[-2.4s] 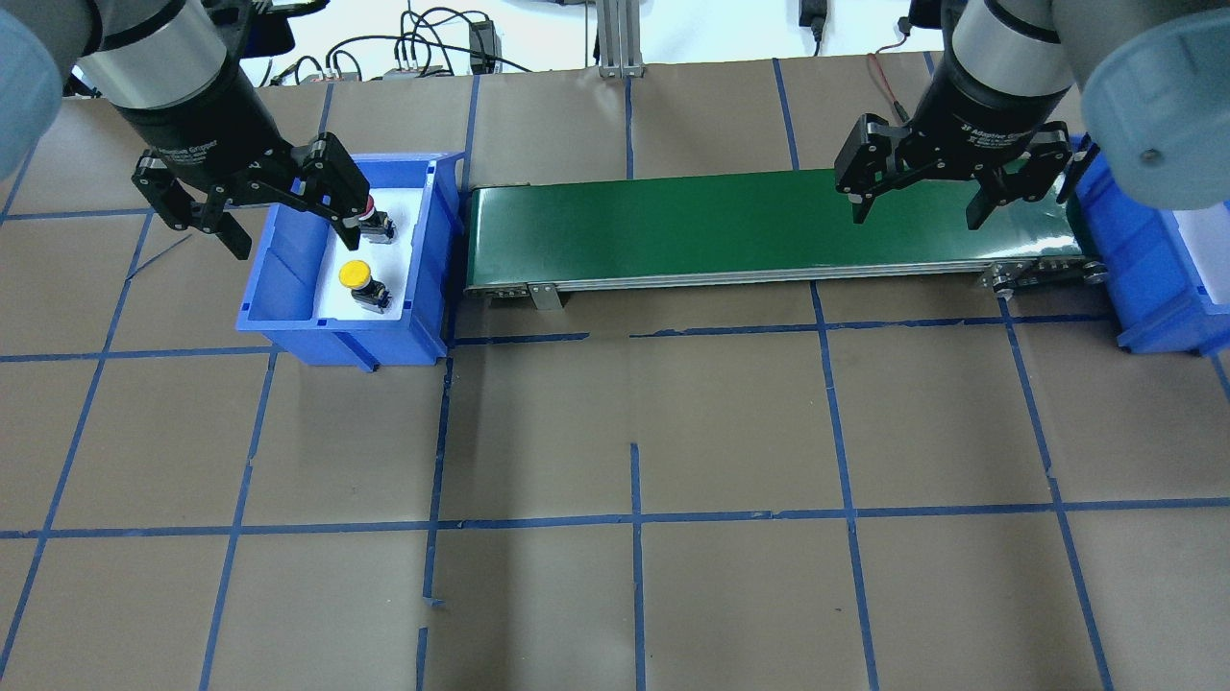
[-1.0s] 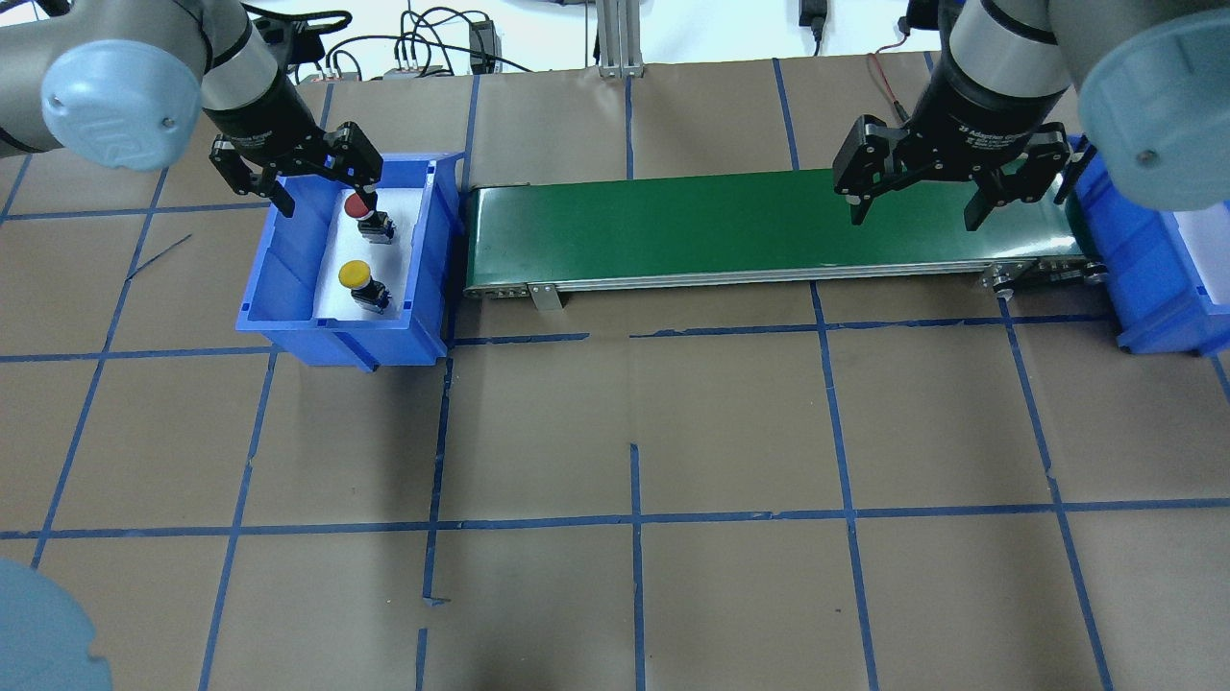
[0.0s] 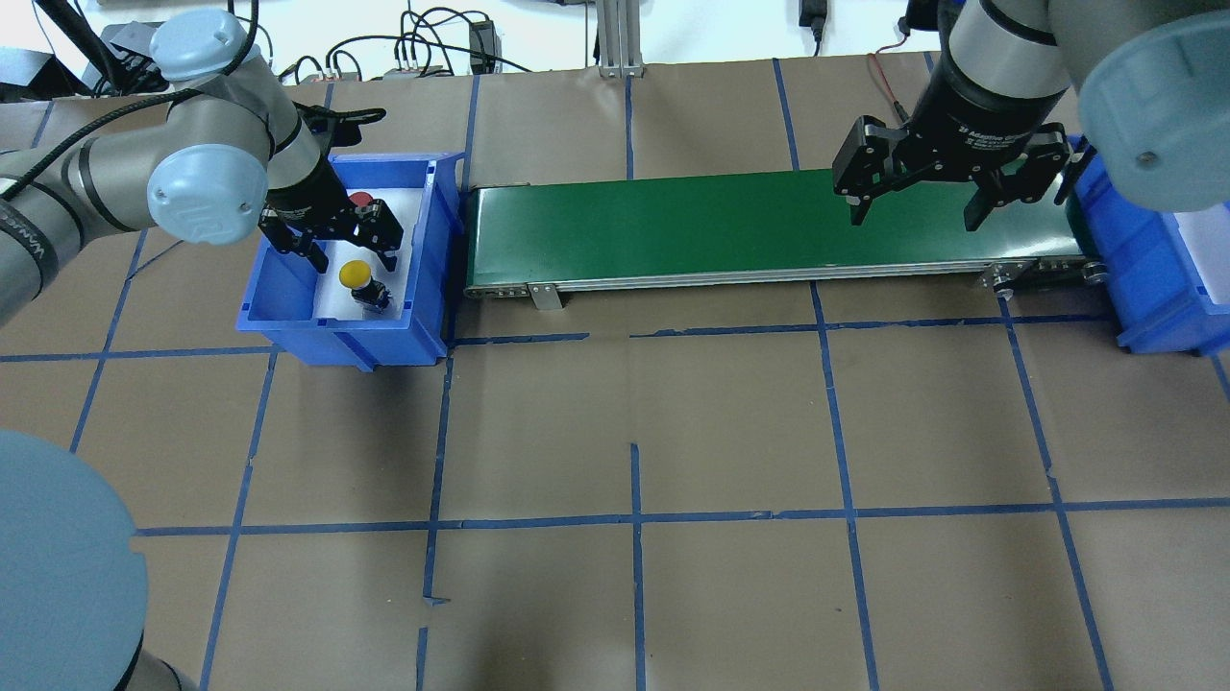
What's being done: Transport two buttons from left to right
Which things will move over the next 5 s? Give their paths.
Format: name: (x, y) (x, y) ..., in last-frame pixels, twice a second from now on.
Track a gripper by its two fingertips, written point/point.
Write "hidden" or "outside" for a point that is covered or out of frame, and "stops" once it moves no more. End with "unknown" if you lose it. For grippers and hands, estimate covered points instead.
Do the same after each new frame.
yellow push button: (361, 284) (361, 284) (359, 280) (339, 247) (348, 222) (418, 216) (488, 209) (509, 211) (516, 215) (522, 219) (531, 221)
robot's left gripper: (325, 265)/(388, 262) (329, 276)/(387, 274) (340, 273)/(375, 272) (325, 246)/(356, 245) (315, 207)/(350, 205) (402, 191)/(435, 183) (480, 199)/(511, 192) (490, 208)/(520, 202) (492, 209)/(523, 202) (490, 213)/(529, 202) (460, 194)/(529, 174)

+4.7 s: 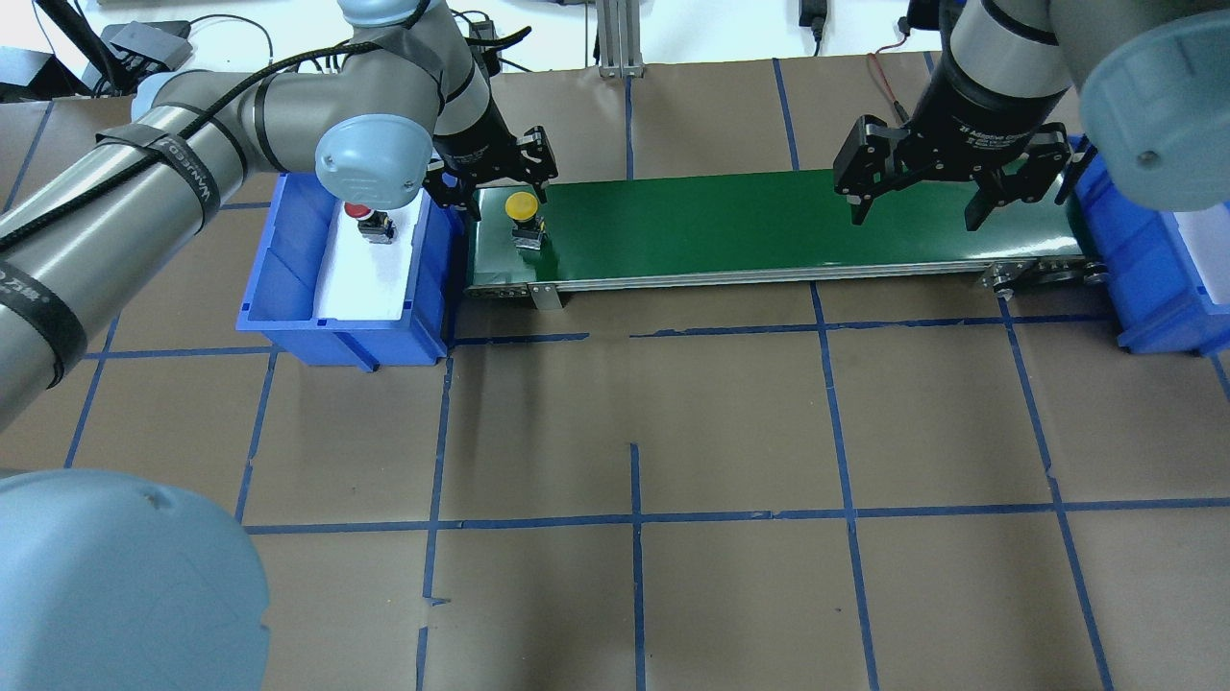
yellow push button: (525, 221) (534, 220) (545, 219) (553, 219) (562, 218) (572, 217) (583, 217) (591, 217) (600, 216) (609, 215) (619, 215)
red push button: (369, 217) (369, 217) (369, 217) (369, 217) (369, 217) (369, 217) (369, 217) (362, 207) (356, 186) (379, 171) (459, 184)
robot's left gripper: (482, 212)/(535, 197) (442, 185)/(512, 165) (354, 169)/(425, 158) (314, 196)/(384, 191) (323, 215)/(390, 209) (327, 216)/(392, 210) (335, 214)/(392, 209) (348, 208)/(374, 206) (322, 184)/(351, 181) (365, 170)/(397, 166) (458, 187)/(486, 183)

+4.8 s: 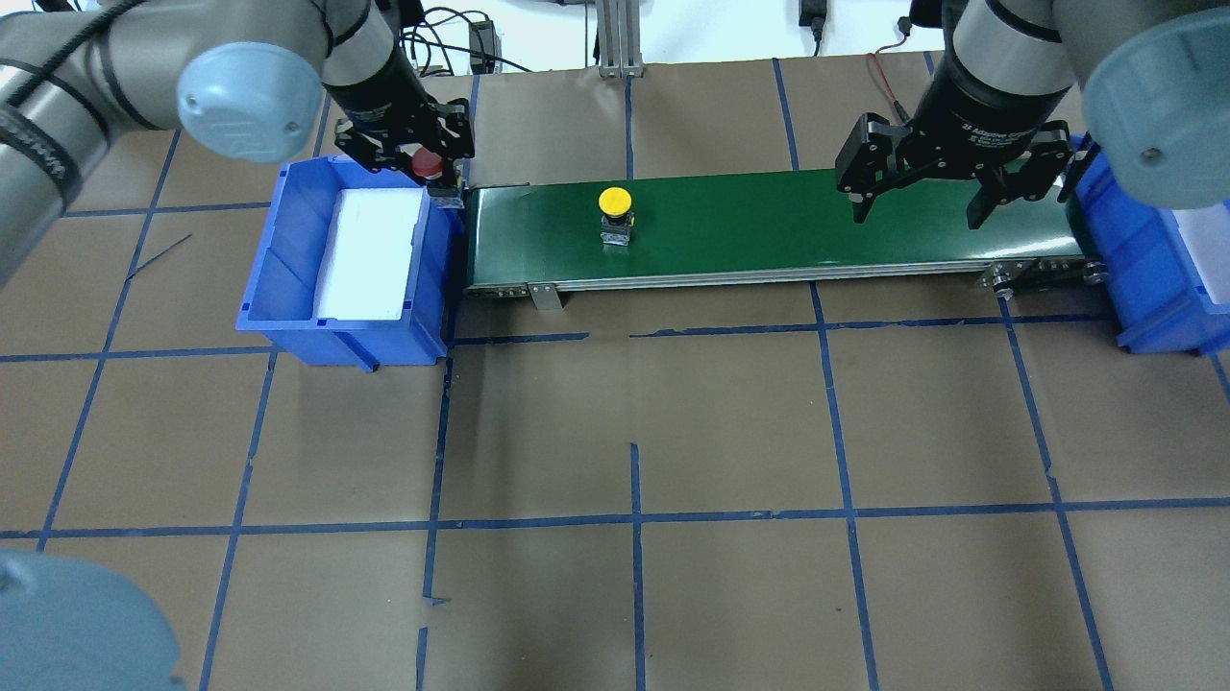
yellow push button: (615, 215) (625, 215) (634, 214) (643, 214) (652, 213) (662, 213) (672, 212) (681, 211) (691, 211) (700, 211) (707, 211)
red push button: (436, 177) (494, 197) (510, 204) (521, 208) (531, 213) (541, 212) (551, 211) (559, 211) (568, 211) (577, 210) (584, 209)
robot's left gripper: (425, 180)/(455, 175) (486, 197)/(512, 193) (489, 207)/(519, 202) (442, 188)/(511, 181) (344, 199)/(429, 190) (265, 233)/(367, 220) (280, 237)/(381, 227) (290, 241)/(389, 230) stops

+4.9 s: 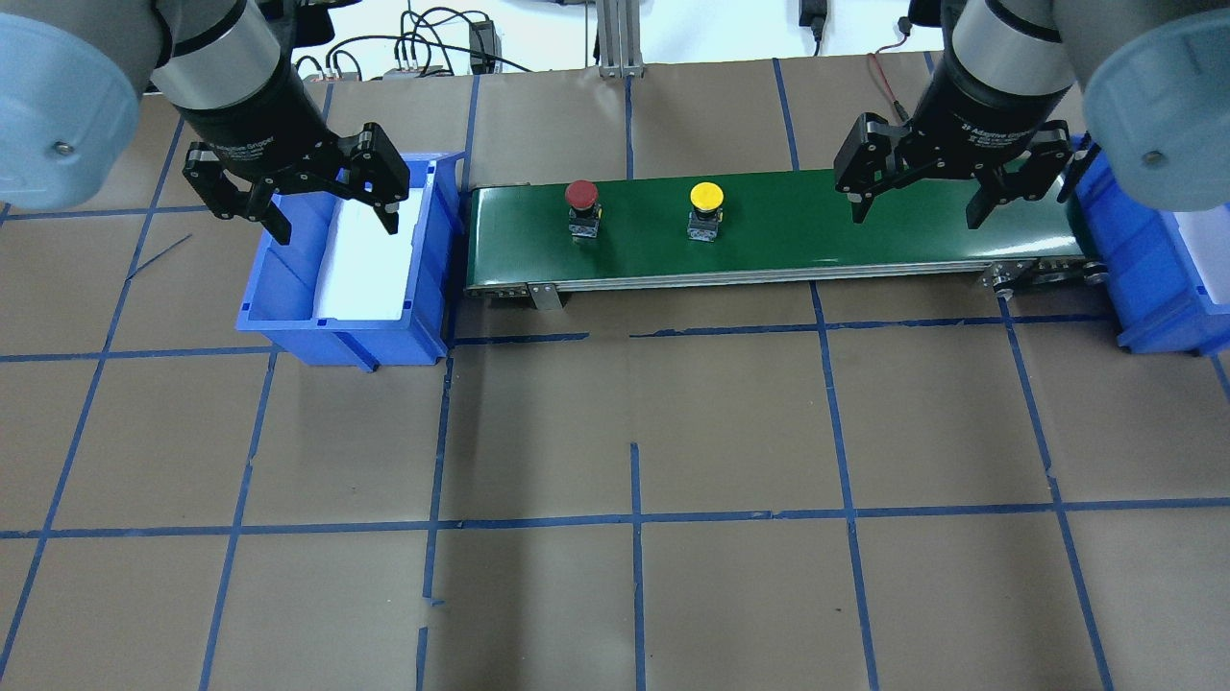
yellow push button: (705, 211) (719, 209) (731, 209) (741, 208) (751, 208) (761, 207) (771, 207) (781, 206) (793, 205) (804, 205) (814, 205)
red push button: (582, 209) (596, 209) (608, 207) (618, 206) (628, 206) (638, 205) (648, 205) (658, 204) (669, 203) (679, 203) (689, 203)
robot's left gripper: (292, 236)/(390, 225) (293, 236)/(392, 226) (294, 239)/(392, 229) (292, 238)/(391, 228) (290, 238)/(389, 228) (290, 238)/(388, 228) (289, 239)/(388, 229) (279, 234)/(379, 223) (271, 224)/(372, 214) (248, 217)/(348, 208) (245, 227)/(344, 220)

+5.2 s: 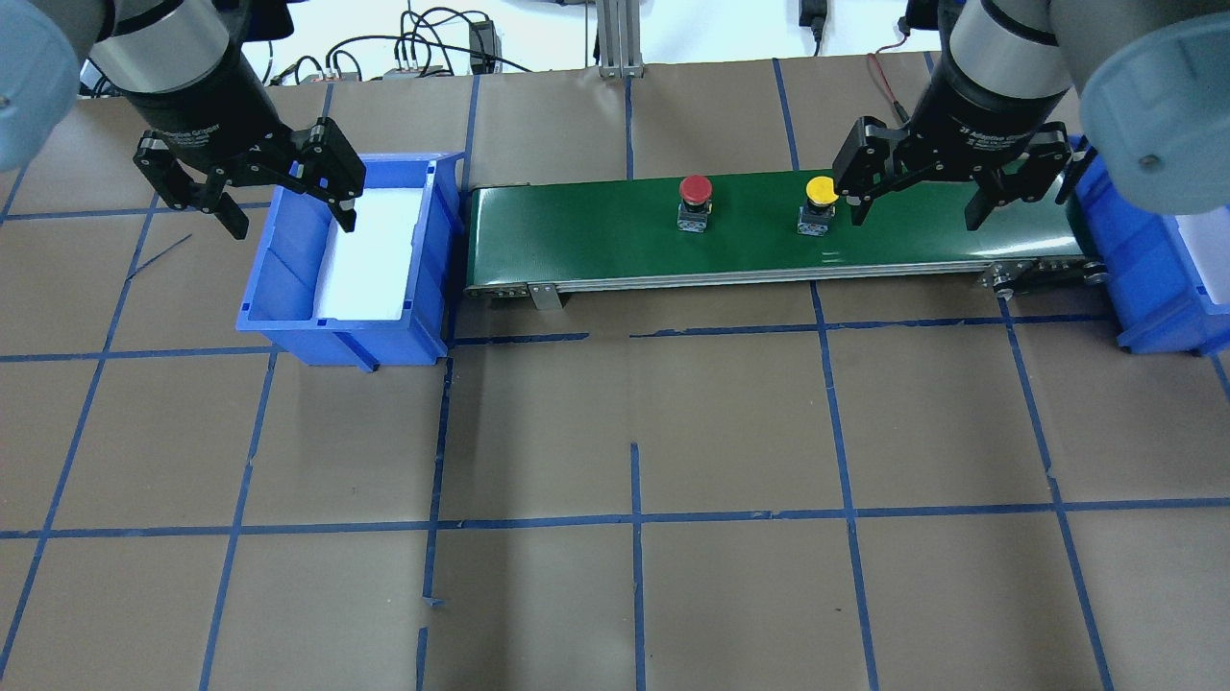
yellow push button: (819, 205) (828, 203) (838, 203) (848, 203) (859, 203) (869, 202) (880, 202) (890, 202) (900, 201) (913, 200) (924, 199)
red push button: (694, 203) (705, 202) (715, 202) (725, 202) (736, 201) (746, 200) (757, 200) (767, 199) (776, 198) (787, 198) (797, 197)
robot's left gripper: (248, 231)/(347, 224) (265, 233)/(364, 227) (271, 238)/(370, 230) stops
robot's right gripper: (860, 217)/(965, 221) (858, 219)/(963, 224) (858, 221)/(962, 226) (859, 222)/(963, 226) (859, 222)/(963, 226) (863, 222)/(967, 227) (864, 221)/(968, 226) (877, 219)/(982, 225) (906, 221)/(1009, 224) (940, 169)/(1032, 159) (1027, 158)/(1092, 129)

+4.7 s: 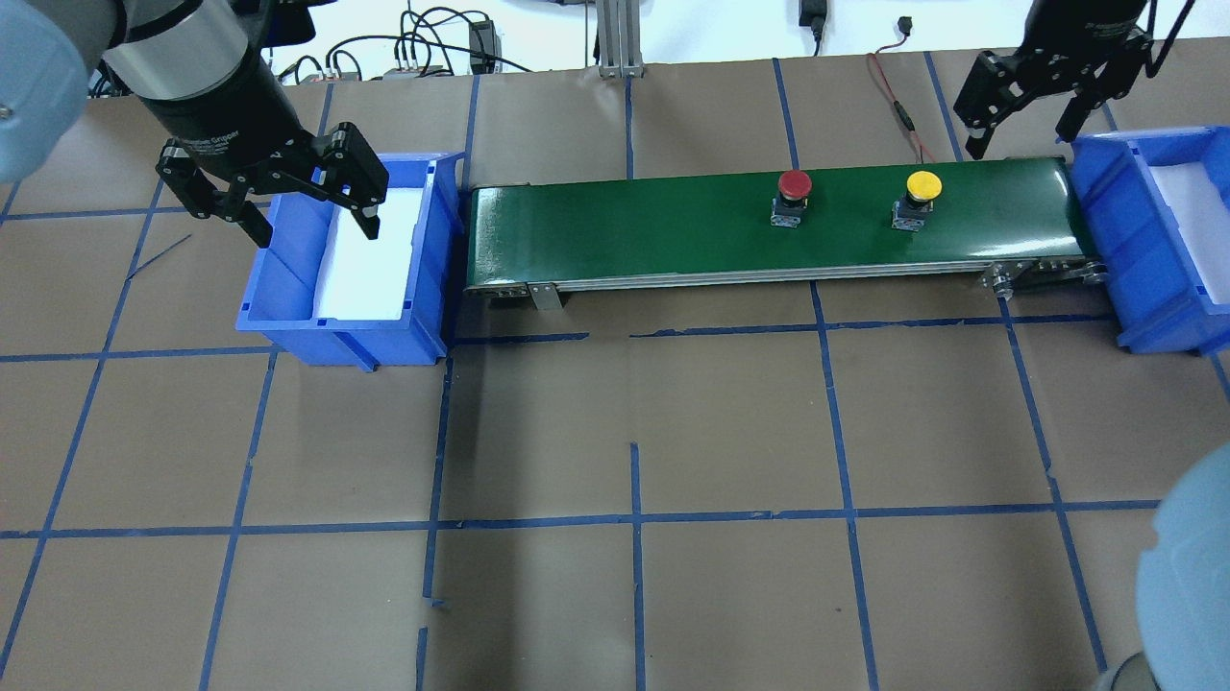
yellow push button: (917, 200) (928, 198) (939, 198) (952, 198) (964, 197) (975, 197) (987, 196) (1001, 188) (1023, 170) (1141, 128) (1214, 159)
red push button: (790, 198) (801, 196) (813, 196) (825, 196) (837, 195) (849, 195) (860, 194) (873, 193) (885, 192) (895, 191) (907, 190)
robot's right gripper: (974, 153)/(1060, 137) (1037, 171)/(1088, 138) (1042, 193)/(1067, 145) (1030, 210)/(1030, 149) (1009, 222)/(1006, 162) (999, 235)/(997, 177) (993, 239)/(994, 183) (992, 229)/(994, 190) (1015, 192)/(1016, 168) (1166, 130)/(1163, 103) (1217, 178)/(1208, 153)

